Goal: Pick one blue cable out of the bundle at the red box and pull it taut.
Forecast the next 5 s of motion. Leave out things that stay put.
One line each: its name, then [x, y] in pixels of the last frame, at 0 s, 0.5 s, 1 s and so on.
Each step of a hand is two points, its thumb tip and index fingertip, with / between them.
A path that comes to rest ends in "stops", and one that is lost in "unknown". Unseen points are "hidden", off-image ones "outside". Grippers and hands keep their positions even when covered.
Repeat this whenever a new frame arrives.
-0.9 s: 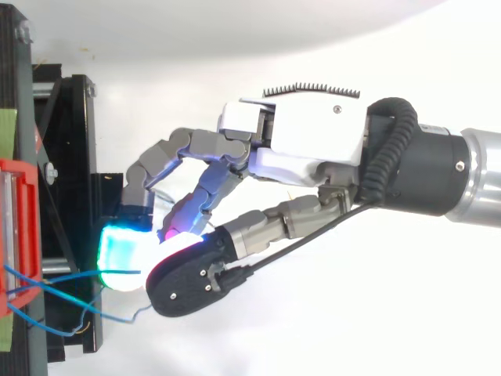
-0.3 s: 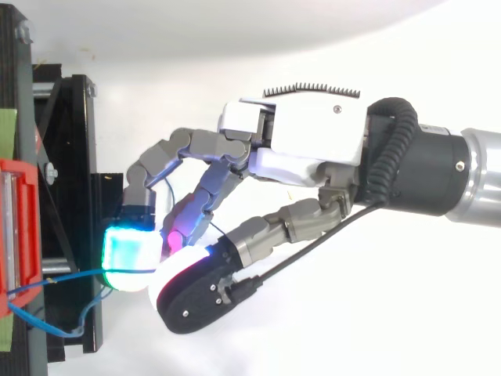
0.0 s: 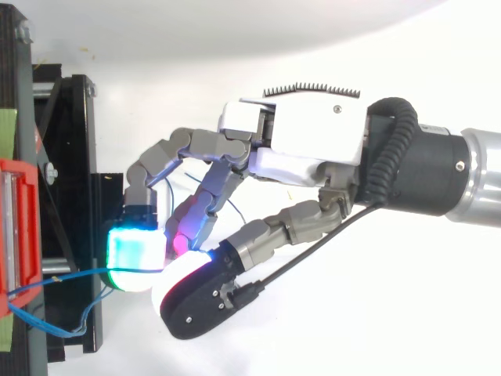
five-fingered robot hand: [165, 320]/[135, 284] [161, 316]/[139, 284] [156, 310]/[139, 285] [155, 309]/[139, 284] [155, 310]/[139, 285] [155, 310]/[139, 286] [157, 308]/[139, 287] [149, 300]/[139, 287] [151, 305]/[139, 288] [159, 314]/[139, 288] [155, 315]/[140, 289]

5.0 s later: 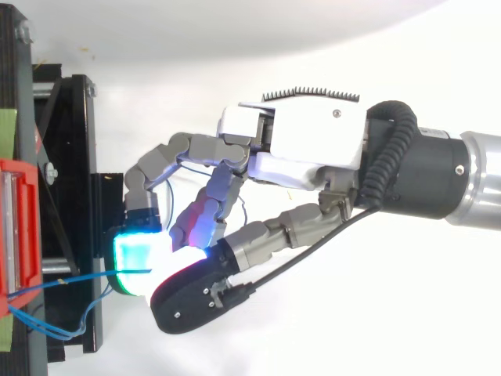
blue cable: [135, 271] [136, 274] [155, 261] [167, 254] stops
five-fingered robot hand: [155, 315]/[140, 289] [156, 319]/[141, 291] [177, 298]/[164, 269] [185, 287]/[173, 257] stops

